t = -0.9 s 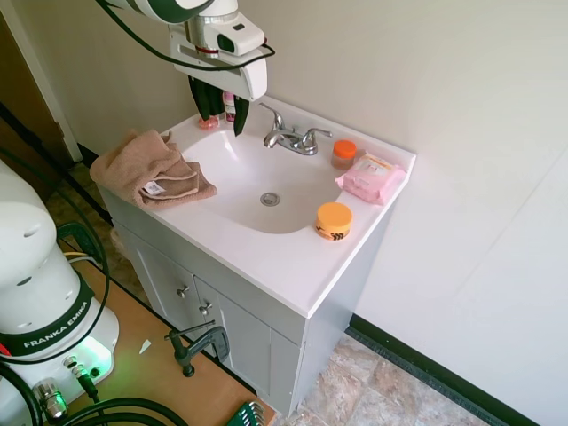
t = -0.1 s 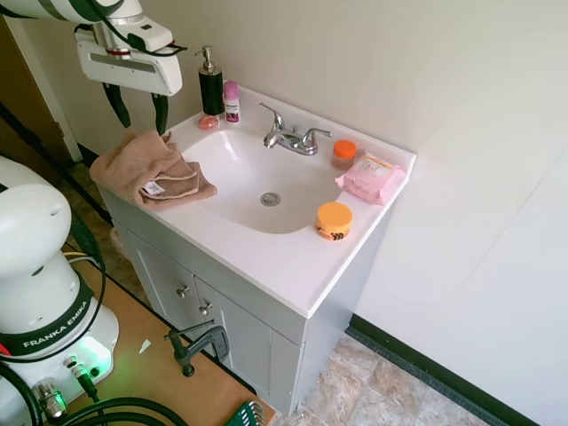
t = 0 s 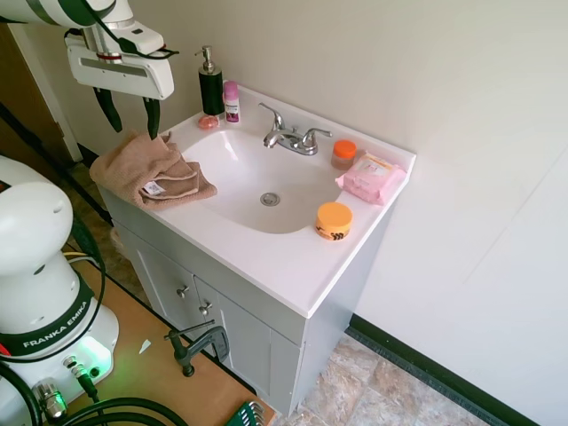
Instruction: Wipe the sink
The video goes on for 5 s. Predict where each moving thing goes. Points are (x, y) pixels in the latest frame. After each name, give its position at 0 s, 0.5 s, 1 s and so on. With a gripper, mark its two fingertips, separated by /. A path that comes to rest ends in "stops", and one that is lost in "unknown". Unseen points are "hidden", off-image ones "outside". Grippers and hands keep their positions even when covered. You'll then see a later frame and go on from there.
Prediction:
brown towel: (151, 170) (151, 171) (151, 175) (155, 174) (159, 174) (169, 175) (189, 179) (223, 195) (261, 208) (286, 208) (291, 204)
gripper: (155, 133)/(123, 127) (151, 155)/(120, 148) (161, 170)/(132, 163) (161, 169)/(133, 162) (156, 167)/(139, 163) (163, 162)/(155, 159) (192, 165)/(186, 162) (222, 194)/(216, 191) (262, 206)/(255, 204) (286, 205)/(279, 205) (287, 200)/(281, 201)

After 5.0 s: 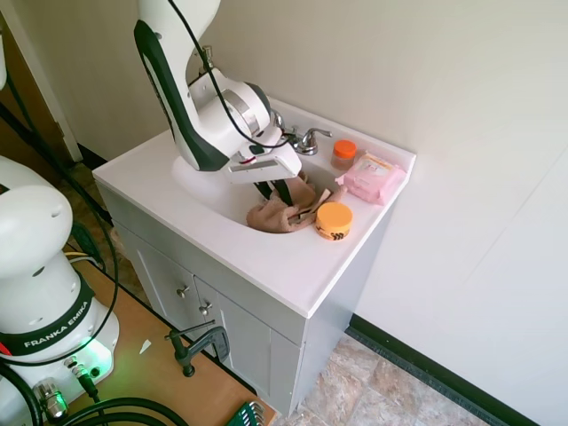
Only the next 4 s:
brown towel: (291, 204) (278, 198) (254, 191) (234, 185) (215, 179) (184, 171) (155, 165) (146, 164) (148, 166)
gripper: (287, 200)/(281, 201) (273, 189)/(267, 189) (243, 179)/(238, 178) (226, 175)/(221, 172) (211, 167)/(205, 163) (173, 151)/(166, 148) (136, 148)/(128, 145) (131, 149)/(123, 147) (142, 146)/(128, 143)

